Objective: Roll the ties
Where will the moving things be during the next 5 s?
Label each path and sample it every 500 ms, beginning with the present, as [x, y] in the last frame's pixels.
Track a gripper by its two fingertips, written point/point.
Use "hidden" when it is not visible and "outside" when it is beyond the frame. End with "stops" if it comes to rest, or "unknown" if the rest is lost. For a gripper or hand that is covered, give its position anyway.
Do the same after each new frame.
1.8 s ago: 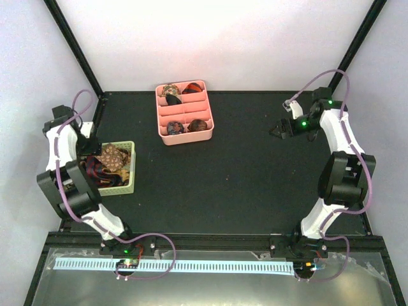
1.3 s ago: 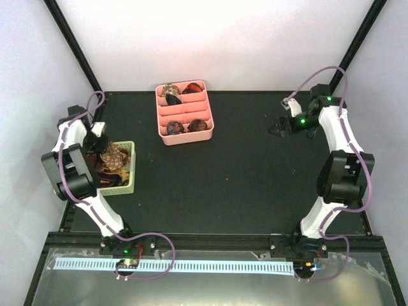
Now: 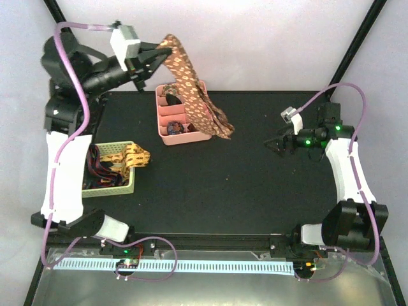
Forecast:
brown floral tie: [196, 99] [212, 140] [201, 171] [220, 201] [239, 214] [239, 213] [241, 199] [242, 189] [243, 189] [244, 188] [227, 177]
left gripper: [171, 52]/[170, 48] [194, 107]/[193, 104] [215, 141]/[215, 138] [209, 159]/[215, 153] [187, 185]/[196, 179] [190, 211]/[195, 206] [191, 211]/[197, 206] [197, 212]/[204, 205] [211, 216]/[216, 207] [214, 204]/[218, 195] [202, 155]/[205, 149]
right gripper: [264, 143]/[278, 155] [265, 152]/[280, 166] [266, 160]/[280, 173] [274, 163]/[287, 175] [276, 172]/[286, 180] [270, 185]/[277, 188] [261, 166]/[267, 169] [257, 155]/[263, 160] [261, 164]/[269, 171] [261, 165]/[269, 171] [256, 163]/[266, 170]

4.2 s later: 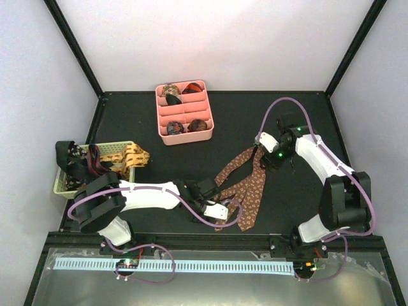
brown floral tie: [244, 188] [244, 187] [211, 168] [188, 145] [182, 141] [181, 144] [181, 150] [182, 156] [198, 166] [225, 179] [241, 186]
left gripper: [213, 209]/[218, 199] [214, 199]/[218, 191] [192, 118]/[193, 114] [178, 72]/[177, 68] [166, 85]/[165, 81] [158, 91]/[157, 88] [153, 101]/[152, 98] [149, 113]/[148, 110] [150, 137]/[150, 134] [156, 171]/[158, 167] [166, 189]/[169, 185]
right gripper: [261, 163]/[269, 170] [261, 166]/[269, 172] [252, 160]/[263, 169] [234, 165]/[248, 172] [205, 165]/[218, 169] [184, 159]/[196, 164] [184, 159]/[196, 163] [190, 162]/[203, 163] [215, 168]/[226, 168] [256, 177]/[264, 177] [280, 182]/[286, 181]

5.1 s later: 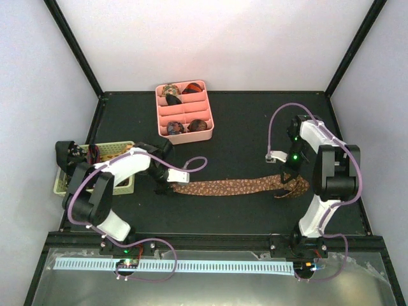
brown floral tie: [242, 186] [236, 184] [235, 182] [234, 182] [233, 181] [229, 179] [225, 179] [227, 176] stops
left gripper: [170, 190]/[172, 185] [157, 189]/[159, 185] [152, 187]/[154, 184] [152, 187]/[153, 183] [151, 187]/[152, 183] [151, 185]/[154, 181] [153, 181]/[158, 178] [155, 183]/[162, 180] stops
right gripper: [282, 182]/[289, 180] [272, 179]/[278, 178] [271, 167]/[278, 167] [275, 165]/[284, 169] [277, 175]/[285, 179] [290, 162]/[296, 165] [285, 167]/[290, 171] [283, 163]/[288, 165] [271, 162]/[276, 162] [258, 164]/[264, 165] [255, 168]/[263, 175]

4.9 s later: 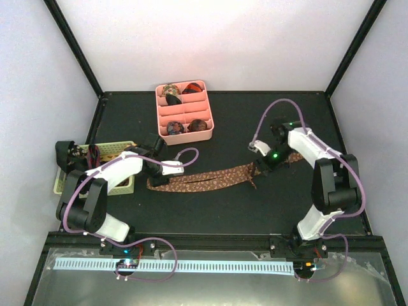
brown floral tie: [229, 175] [229, 175] [231, 173] [233, 174] [233, 174] [233, 174] [233, 174] [234, 174] [235, 174] [235, 174] [252, 175]
left gripper: [156, 185]/[164, 182] [156, 185]/[164, 182] [155, 187]/[164, 183] [154, 187]/[163, 184] [154, 187]/[163, 184] [154, 187]/[163, 184] [154, 187]/[163, 184] [154, 187]/[163, 184] [154, 187]/[163, 184] [154, 187]/[163, 184] [168, 187]/[175, 183]
right gripper: [256, 167]/[264, 174] [253, 178]/[258, 183] [279, 153]/[285, 157] [302, 150]/[307, 153] [300, 157]/[306, 163] [298, 163]/[304, 169] [301, 153]/[308, 160] [307, 143]/[314, 149] [309, 143]/[315, 148] [307, 150]/[313, 154] [325, 161]/[330, 166]

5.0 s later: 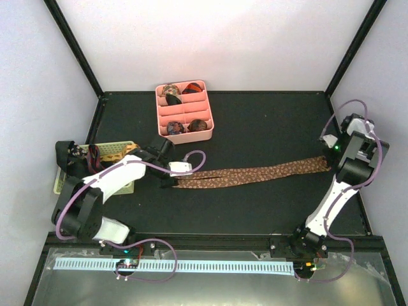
left gripper: [170, 187]/[176, 183] [175, 181]/[186, 178] [173, 185]/[180, 181] [173, 189]/[178, 184] [172, 189]/[177, 184] [172, 188]/[178, 182] [171, 186]/[182, 177] [171, 184]/[185, 173] [173, 187]/[187, 180] [172, 189]/[183, 184] [168, 193]/[175, 186]
right gripper: [326, 162]/[331, 166] [334, 170]/[338, 174] [337, 171]/[340, 175] [338, 171]/[342, 177] [334, 175]/[339, 180] [333, 168]/[339, 173] [332, 155]/[340, 162] [330, 143]/[340, 151] [268, 157]/[281, 162] [245, 180]/[257, 182] [240, 188]/[252, 187]

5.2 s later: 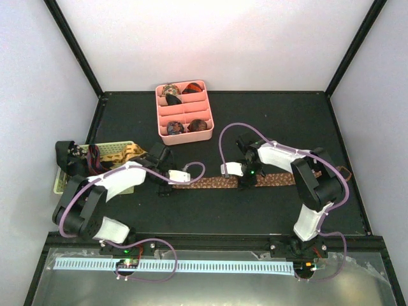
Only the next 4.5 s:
left gripper: [165, 195]/[171, 187] [164, 190]/[174, 185] [167, 192]/[176, 186] [172, 192]/[180, 187] [173, 193]/[182, 187] [194, 194]/[203, 190] [217, 192]/[226, 189] [228, 189]/[237, 186] [218, 191]/[230, 188] [195, 186]/[209, 181]
right gripper: [239, 188]/[251, 187] [242, 188]/[254, 188] [247, 186]/[260, 187] [254, 183]/[268, 185] [263, 181]/[277, 183] [276, 178]/[291, 180] [286, 177]/[302, 179] [289, 179]/[305, 181] [278, 183]/[293, 185] [273, 182]/[287, 181]

